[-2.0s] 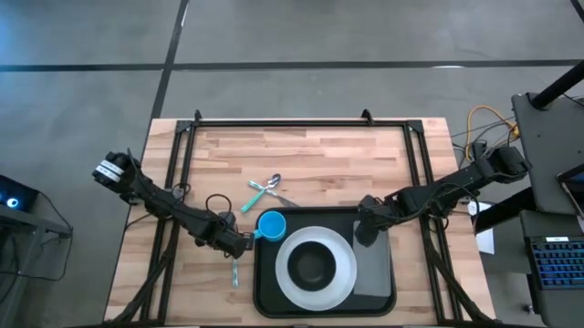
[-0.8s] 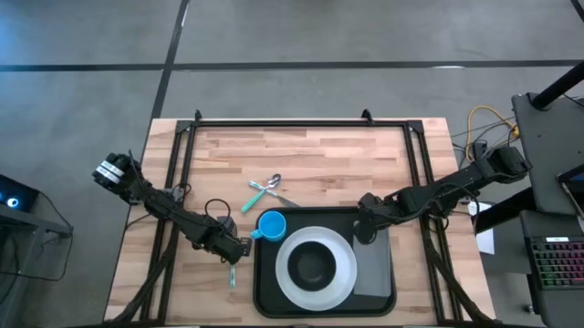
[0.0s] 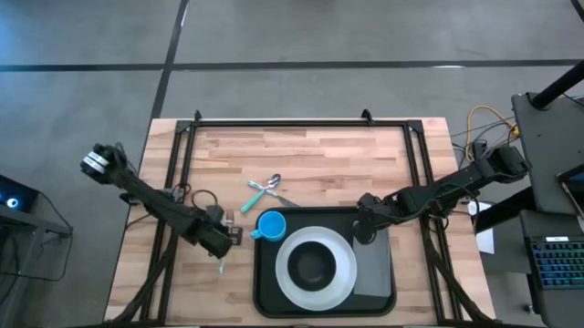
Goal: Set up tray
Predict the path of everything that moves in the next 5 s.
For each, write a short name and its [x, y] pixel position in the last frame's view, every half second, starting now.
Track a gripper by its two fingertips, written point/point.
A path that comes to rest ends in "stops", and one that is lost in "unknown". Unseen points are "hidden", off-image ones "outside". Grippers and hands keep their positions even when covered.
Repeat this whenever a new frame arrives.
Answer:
fork with light teal handle: [225, 242] [235, 196] [284, 180] [305, 178] [318, 175] [321, 173] [321, 173] [321, 172] [323, 171] [337, 187] [356, 221]
robot's left gripper: [227, 237]/[227, 237] [236, 191]/[236, 191] [285, 177]/[285, 177] [317, 171]/[318, 171] [321, 171]/[321, 171] [322, 168]/[322, 169] [324, 168]/[324, 168] [323, 169]/[324, 169] [321, 170]/[323, 171] [304, 169]/[305, 171] [295, 174]/[296, 176]
robot's right gripper: [359, 229]/[365, 223] [343, 226]/[348, 220] [324, 209]/[328, 202] [316, 190]/[322, 182] [315, 182]/[323, 176] [316, 181]/[323, 177] [317, 180]/[321, 178] [318, 179]/[319, 178] [319, 177]/[320, 177] [332, 193]/[333, 193] [360, 232]/[361, 232]

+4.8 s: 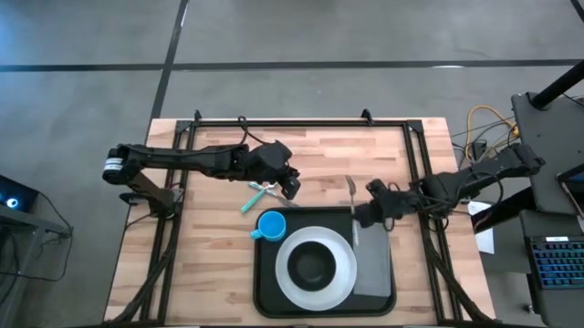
fork with light teal handle: [353, 210] [361, 238] [363, 254] [362, 258] stops
robot's left gripper: [298, 171]/[299, 173] [293, 175]/[295, 177] [294, 175]/[295, 177] [293, 175]/[295, 177] [293, 175]/[295, 177] [293, 175]/[295, 177] [293, 175]/[295, 177] [292, 177]/[294, 179] [291, 177]/[293, 179] [291, 177]/[293, 179] [280, 178]/[282, 180]
robot's right gripper: [352, 217]/[352, 217] [366, 251]/[367, 251] [359, 262]/[359, 262] [359, 263]/[360, 264] [359, 267]/[363, 268] [366, 260]/[371, 260] [363, 249]/[367, 249] [365, 249]/[370, 248] [357, 246]/[361, 246] [354, 244]/[359, 244] [350, 232]/[355, 231]

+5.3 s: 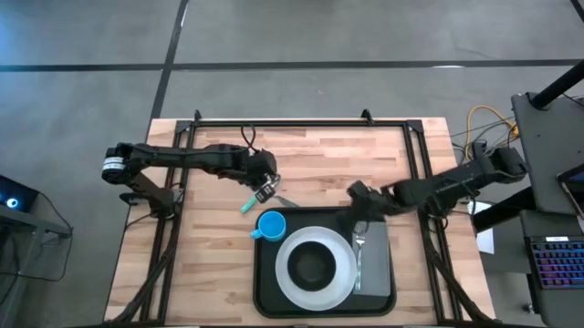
knife with light teal handle: [274, 194] [274, 194] [274, 194] [274, 194] [274, 194] [274, 194] [273, 193] [276, 173] [290, 146] [314, 148] [327, 149]
spoon with teal handle: [261, 192] [261, 192] [261, 192] [261, 192] [261, 192] [261, 192] [260, 192] [266, 187] [282, 181] [287, 184] [287, 184]
robot's left gripper: [262, 177]/[264, 180] [245, 188]/[246, 190] [245, 188]/[245, 191] [251, 186]/[250, 188] [259, 180]/[257, 186] [259, 183]/[256, 190] [261, 188]/[260, 190] [251, 174]/[251, 175] [264, 131]/[264, 132] [300, 159]/[300, 160] [314, 165]/[315, 166]
robot's right gripper: [340, 215]/[344, 212] [327, 201]/[330, 197] [329, 202]/[332, 199] [331, 203]/[334, 200] [333, 204]/[336, 201] [333, 205]/[336, 201] [333, 205]/[336, 201] [333, 204]/[336, 201] [333, 201]/[336, 198] [322, 168]/[326, 168] [322, 159]/[327, 159]

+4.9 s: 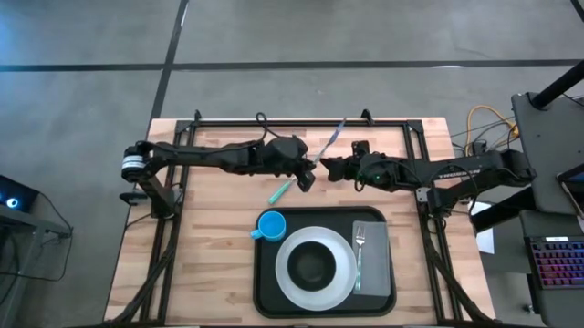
knife with light teal handle: [326, 148] [331, 152] [339, 154] [368, 206] [372, 233] [372, 250] [368, 252] stops
robot's left gripper: [314, 164]/[315, 165] [319, 169]/[320, 170] [312, 173]/[313, 176] [291, 183]/[293, 187] [285, 183]/[288, 187] [285, 177]/[288, 181] [285, 177]/[288, 181] [285, 177]/[287, 181] [282, 175]/[285, 178] [281, 169]/[284, 172] [282, 168]/[285, 172]
robot's right gripper: [322, 160]/[327, 159] [322, 157]/[326, 157] [330, 159]/[331, 159] [363, 214]/[364, 214] [373, 249]/[373, 249] [367, 262]/[367, 262] [364, 262]/[367, 263] [357, 252]/[362, 254] [363, 250]/[367, 251] [355, 243]/[358, 244] [354, 248]/[357, 249]

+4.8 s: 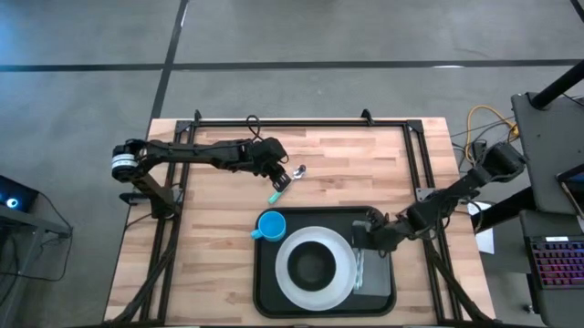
spoon with teal handle: [287, 184] [287, 184] [287, 184] [287, 184] [287, 184] [286, 184] [286, 184] [285, 183] [290, 180] [315, 167] [343, 153]
robot's left gripper: [282, 168]/[285, 172] [282, 168]/[285, 171] [282, 168]/[285, 172] [286, 170]/[289, 173] [288, 176]/[291, 179] [284, 175]/[290, 181] [282, 180]/[289, 186] [288, 180]/[292, 184] [287, 182]/[288, 183] [301, 176]/[302, 177] [348, 146]/[349, 146]
robot's right gripper: [353, 246]/[356, 247] [360, 248]/[363, 248] [366, 244]/[369, 244] [366, 237]/[371, 236] [365, 238]/[372, 236] [366, 237]/[373, 235] [365, 235]/[372, 234] [365, 235]/[372, 234] [365, 235]/[372, 234] [357, 225]/[363, 224] [351, 197]/[355, 195]

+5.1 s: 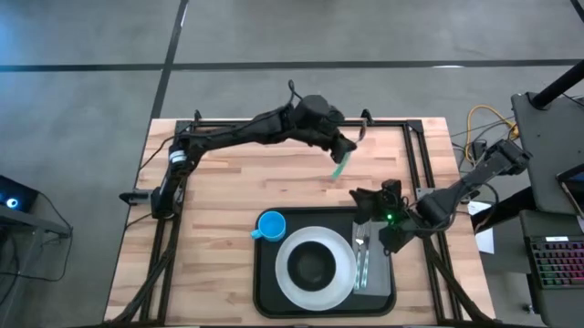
spoon with teal handle: [350, 149] [360, 158] [354, 154] [356, 161] [362, 167] [362, 168] [362, 169] [363, 172] [369, 193] [373, 237] [373, 256]
robot's left gripper: [353, 145]/[354, 146] [365, 153]/[365, 154] [357, 148]/[358, 148] [360, 157]/[361, 158] [366, 162]/[367, 163] [367, 165]/[368, 165] [366, 164]/[367, 166] [358, 162]/[359, 163] [332, 170]/[333, 172] [301, 181]/[302, 182] [278, 174]/[279, 175]
robot's right gripper: [352, 192]/[356, 190] [356, 185]/[365, 183] [356, 180]/[365, 180] [352, 181]/[360, 182] [351, 181]/[359, 181] [351, 181]/[356, 181] [353, 181]/[354, 181] [355, 181]/[356, 181] [363, 213]/[365, 213] [375, 250]/[376, 250] [372, 267]/[373, 267]

